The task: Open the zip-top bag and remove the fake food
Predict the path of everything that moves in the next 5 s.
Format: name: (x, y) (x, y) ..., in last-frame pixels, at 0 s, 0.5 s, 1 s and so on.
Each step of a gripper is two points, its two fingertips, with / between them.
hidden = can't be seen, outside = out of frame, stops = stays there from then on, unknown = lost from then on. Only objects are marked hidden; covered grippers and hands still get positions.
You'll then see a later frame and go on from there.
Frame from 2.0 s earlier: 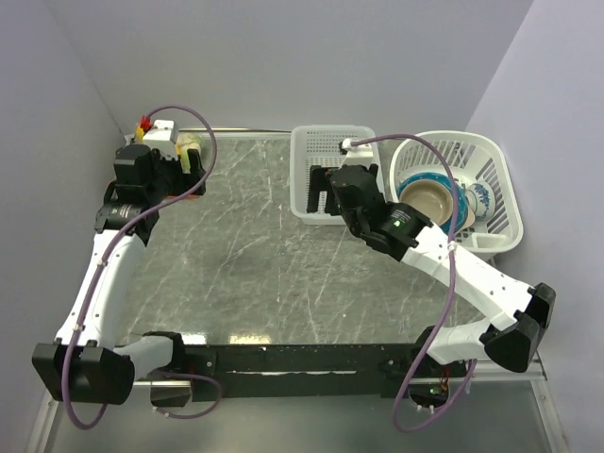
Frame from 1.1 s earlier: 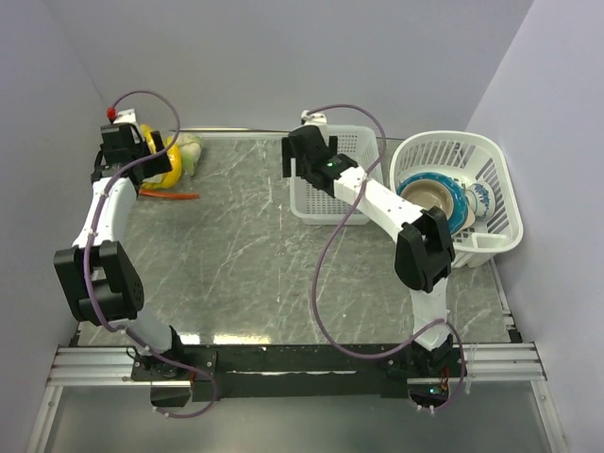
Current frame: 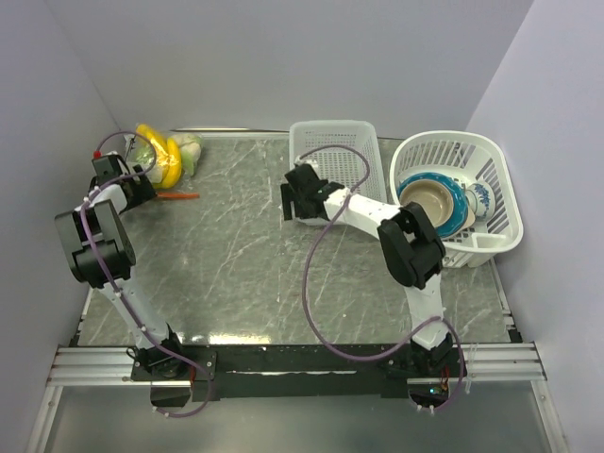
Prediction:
white rectangular perforated basket: (337, 172) (334, 200) (329, 218) (335, 221) stops
yellow banana bunch: (164, 159) (165, 154) (166, 147) stops
yellow oval fruit: (144, 132) (145, 131) (148, 125) (148, 124) stops
robot's left gripper: (127, 208)/(152, 195) (133, 192)/(159, 181) (147, 178)/(154, 176) (167, 204)/(167, 204) (138, 180)/(170, 175) (109, 172)/(134, 158) (115, 187)/(138, 171) (123, 182)/(143, 165) (131, 177)/(143, 157) (126, 172)/(136, 152) (123, 172)/(132, 152)
robot's right gripper: (290, 215)/(317, 212) (282, 249)/(309, 243) (293, 269)/(300, 268) (295, 267)/(301, 266) (267, 265)/(298, 259) (266, 242)/(300, 236) (271, 245)/(304, 237) (263, 259)/(296, 245) (255, 256)/(287, 240) (256, 260)/(286, 242) (259, 256)/(290, 239)

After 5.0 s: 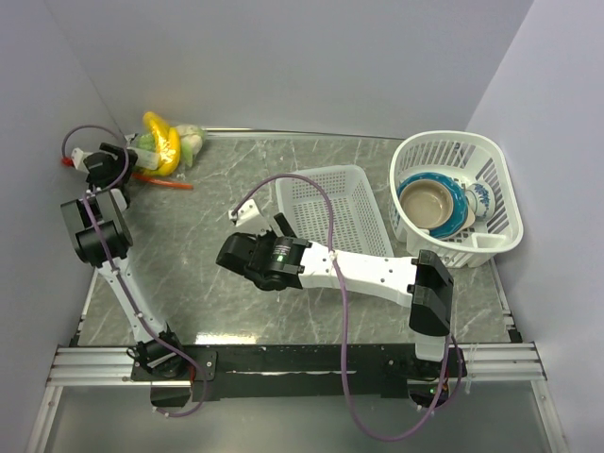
clear zip-top bag with orange zipper: (169, 154) (172, 153) (173, 177) (172, 194) (218, 219) (216, 228) (222, 226) (232, 227) (234, 230) (235, 231) (229, 229)
yellow banana bunch: (163, 144) (168, 146) (178, 174) (178, 195) (224, 220) (222, 237) (226, 238) (235, 240) (237, 243) (238, 245) (230, 245)
orange-green citrus fruit: hidden hidden (154, 187) (146, 177) hidden (200, 211) (207, 213) (216, 217) (218, 221) (217, 220) (214, 214)
green cabbage: (148, 145) (155, 148) (163, 171) (166, 176) hidden (231, 216) (239, 218) (248, 221) (248, 224) (249, 223) (242, 223)
white cauliflower: (190, 141) (189, 138) (191, 176) (182, 218) (238, 244) (229, 256) (225, 252) hidden hidden hidden hidden
yellow oval fruit: (151, 121) (146, 125) (153, 158) (190, 171) (252, 193) (259, 217) (270, 221) (278, 220) (278, 222) (277, 220) (271, 223)
robot's left gripper: (123, 172)/(132, 152) (141, 168)/(141, 168) (153, 177)/(153, 177) (159, 146)/(159, 146) (202, 180)/(202, 180) (210, 189)/(210, 189) (224, 192)/(224, 192) (229, 198)/(229, 198) (227, 191)/(232, 205) (225, 205)/(225, 205) (220, 195)/(220, 195)
robot's right gripper: (259, 256)/(290, 239) (259, 254)/(290, 238) (232, 236)/(263, 217) (196, 226)/(228, 201) (212, 222)/(243, 201) (236, 190)/(262, 170) (236, 199)/(249, 177) (238, 203)/(243, 189) (241, 201)/(241, 201) (242, 201)/(242, 201) (241, 204)/(251, 189)

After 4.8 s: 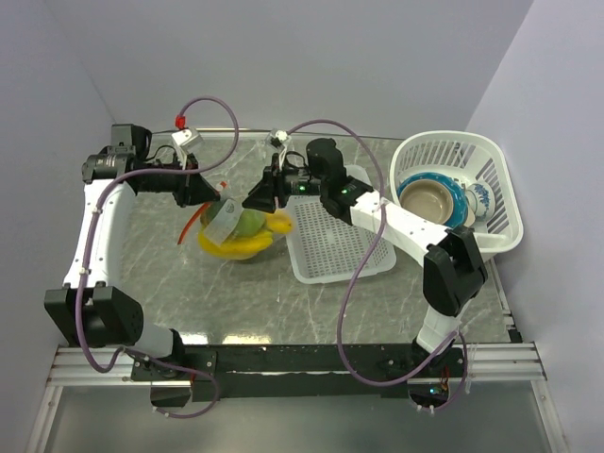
clear zip-top bag with orange zipper: (233, 227) (220, 233) (227, 237) (229, 237) (236, 236) (239, 235) (239, 235) (239, 235) (240, 235) (235, 223) (227, 204)
yellow banana bunch: (234, 242) (222, 251) (230, 254) (230, 254) (236, 253) (239, 252) (239, 252) (239, 252) (240, 252) (235, 243) (228, 224)
orange-green citrus fruit: (214, 213) (213, 214) (221, 220) (220, 220) (222, 220) (223, 220) (223, 220) (223, 220) (224, 219) (220, 207) (217, 189)
green cabbage: (246, 222) (233, 226) (243, 230) (244, 230) (250, 230) (252, 230) (252, 230) (252, 230) (253, 229) (248, 219) (241, 201)
white cauliflower: hidden hidden hidden hidden (246, 259) (246, 259) (246, 259) (246, 259) (246, 259) (242, 255) (233, 235)
yellow oval fruit: (277, 223) (261, 225) (271, 231) (271, 231) (278, 231) (281, 230) (281, 230) (281, 230) (282, 230) (278, 223) (270, 204)
robot's left gripper: (220, 197)/(220, 197) (220, 198)/(220, 198) (230, 204)/(230, 204) (229, 203)/(229, 203) (226, 189)/(233, 206) (231, 180)/(238, 197) (235, 183)/(238, 191) (237, 191)/(237, 193) (236, 192)/(236, 192) (206, 199)/(206, 199) (168, 212)/(168, 212)
robot's right gripper: (243, 204)/(249, 194) (235, 199)/(243, 179) (226, 206)/(231, 186) (228, 211)/(231, 199) (233, 207)/(233, 207) (234, 208)/(234, 208) (235, 209)/(235, 209) (235, 209)/(235, 209) (236, 208)/(236, 208) (241, 186)/(241, 186) (231, 160)/(231, 160)

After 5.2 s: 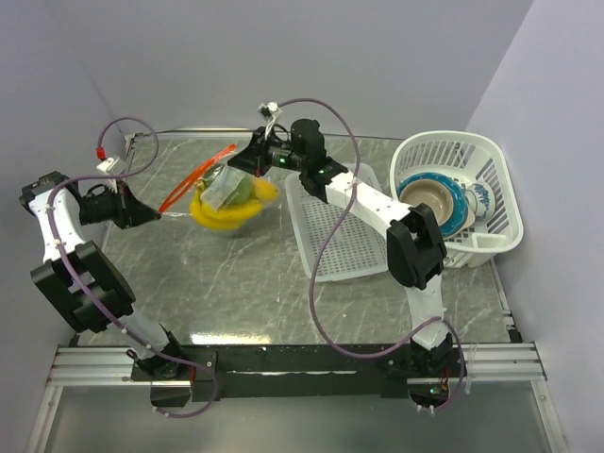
clear zip-top bag with orange zipper: (222, 192) (183, 213) (184, 183) (178, 171) (204, 212) (219, 228) (215, 229) (214, 229) (216, 228) (212, 230) (210, 231)
yellow banana bunch: (225, 210) (183, 217) (181, 192) (181, 173) (212, 212) (221, 236) (222, 237) (223, 236) (224, 236) (225, 242) (240, 255)
orange-green citrus fruit: (215, 178) (196, 189) (211, 177) (202, 157) (222, 193) (244, 222) (247, 225) hidden hidden hidden hidden
green cabbage: (237, 189) (195, 212) (193, 190) (184, 172) (201, 199) (223, 207) (227, 210) (229, 208) (232, 207) (231, 212) (237, 224)
white cauliflower: (226, 219) (161, 242) (150, 194) (148, 187) (185, 228) (193, 228) (186, 232) (188, 230) (190, 226) (189, 229) (186, 229)
yellow oval fruit: (264, 191) (210, 239) (198, 213) (191, 191) (204, 207) (199, 198) (202, 199) (207, 198) (212, 196) (208, 198) (207, 199)
robot's left gripper: (159, 213)/(159, 213) (151, 173)/(151, 173) (160, 157)/(160, 157) (160, 141)/(160, 141) (199, 236)/(199, 236) (192, 227)/(205, 239) (176, 205)/(192, 207) (188, 205)/(191, 205) (199, 204)/(200, 204) (193, 207)/(193, 207) (188, 207)/(188, 207)
robot's right gripper: (229, 160)/(229, 160) (232, 141)/(244, 133) (245, 164)/(256, 154) (247, 168)/(258, 159) (252, 178)/(263, 168) (252, 242)/(262, 231) (260, 246)/(271, 239) (249, 242)/(266, 234) (236, 235)/(255, 228) (242, 243)/(256, 237) (251, 244)/(265, 238)

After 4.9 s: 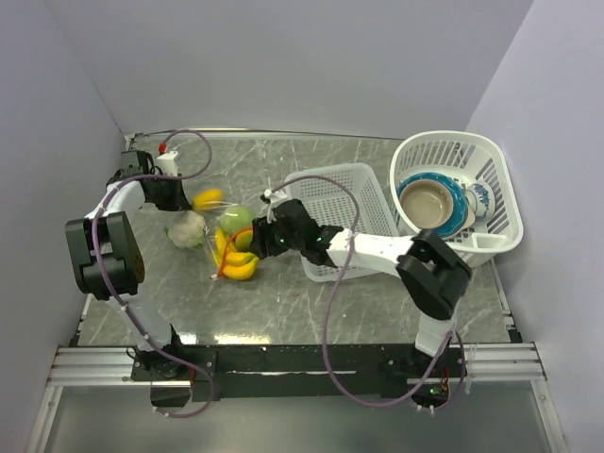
yellow banana bunch: (235, 258) (278, 237) (291, 253) (274, 297) (267, 332) (256, 336) (254, 337) (254, 333) (266, 295) (312, 183) (346, 201)
orange-green citrus fruit: hidden hidden (283, 223) (273, 231) stops
green cabbage: (238, 223) (232, 232) (233, 235) (231, 235) (231, 236) stops
robot's right gripper: (249, 248)/(263, 242) (286, 212)/(300, 207) (345, 192)/(348, 192) (322, 183)/(332, 181) (275, 278)/(289, 259) (276, 334)/(285, 304) (262, 336)/(271, 306) (257, 342)/(268, 314) (261, 314)/(272, 291) (319, 175)/(346, 169) (344, 199)/(368, 197)

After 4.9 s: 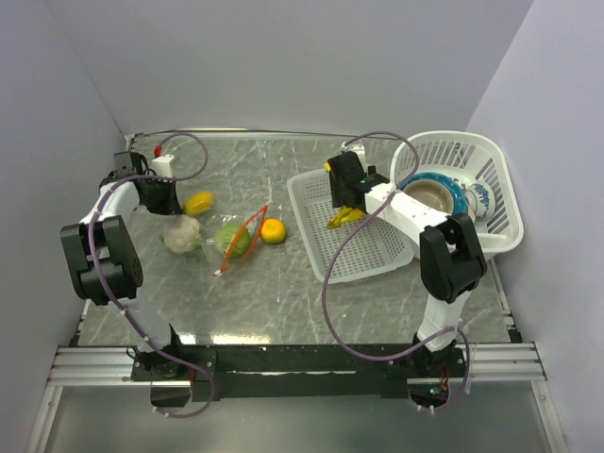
clear zip-top bag with orange zipper: (213, 231) (213, 231) (213, 231) (208, 232) (198, 234) (201, 235) (202, 236) (205, 237) stops
yellow banana bunch: (344, 196) (353, 222) (354, 233) (350, 235) stops
orange-green citrus fruit: (273, 231) (273, 231) (273, 231) (273, 231) hidden hidden hidden (323, 193) (317, 204) (311, 208) (311, 208)
white cauliflower: (181, 233) (181, 233) (181, 233) (178, 236) (168, 240) (171, 241) (172, 242) (174, 242) (176, 243) stops
yellow oval fruit: (199, 203) (199, 203) (199, 203) (195, 204) (180, 207) (183, 208) (184, 209) (188, 210) (192, 210) (193, 210) (198, 210)
robot's left gripper: (182, 212)/(182, 212) (182, 212)/(182, 212) (182, 212)/(182, 212) (177, 213)/(177, 213) (166, 217)/(166, 217) (171, 219)/(171, 219) (170, 219)/(170, 219) (174, 220)/(174, 220) (178, 220)/(178, 220) (179, 221)/(179, 221) (187, 219)/(187, 219)
robot's right gripper: (345, 199)/(369, 197) (342, 190)/(374, 190) (271, 232)/(299, 217) (255, 236)/(282, 223) (257, 241)/(283, 227) (263, 237)/(287, 224) (262, 234)/(284, 222) (314, 177)/(339, 175) (300, 202)/(331, 195) (250, 256)/(273, 236) (231, 259)/(252, 237)

